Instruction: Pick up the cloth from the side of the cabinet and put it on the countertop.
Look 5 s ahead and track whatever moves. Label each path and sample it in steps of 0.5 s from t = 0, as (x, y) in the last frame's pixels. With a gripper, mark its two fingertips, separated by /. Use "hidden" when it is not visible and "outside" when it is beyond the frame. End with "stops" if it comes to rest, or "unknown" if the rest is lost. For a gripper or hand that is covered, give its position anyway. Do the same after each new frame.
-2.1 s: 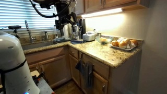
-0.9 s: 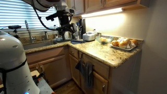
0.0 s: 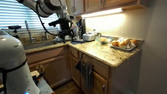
gripper: (74, 42)/(66, 43) (76, 52)/(69, 51) (77, 57)/(71, 56) (77, 57)/(71, 56) (79, 60)/(72, 59) (79, 62)/(73, 61) (79, 63)/(72, 62) (81, 64)/(75, 64) (82, 65)/(76, 64) (83, 63)/(77, 63) (84, 61)/(79, 60)

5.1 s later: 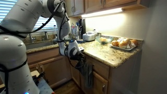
dark blue cloth pot holder: (80, 66) (80, 66) (80, 66) (80, 67) (80, 68) (80, 68) (79, 66) (78, 66) (79, 63) (81, 58) (83, 54)
gripper: (84, 61)/(78, 60) (83, 63)/(78, 62) (84, 65)/(79, 64) (83, 64)/(81, 64) (80, 65)/(80, 65) (80, 65)/(79, 65) (80, 63)/(80, 63) (79, 63)/(78, 63) (81, 59)/(80, 59) (82, 55)/(82, 55) (86, 49)/(86, 49)

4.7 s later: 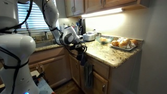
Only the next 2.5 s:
dark blue cloth pot holder: (82, 57) (84, 52) (86, 49) (89, 49) (90, 49) (92, 49)
gripper: (84, 53)/(83, 53) (87, 47)/(87, 47) (90, 42)/(90, 43) (92, 43)/(92, 43) (94, 44)/(94, 44) (96, 43)/(93, 45)

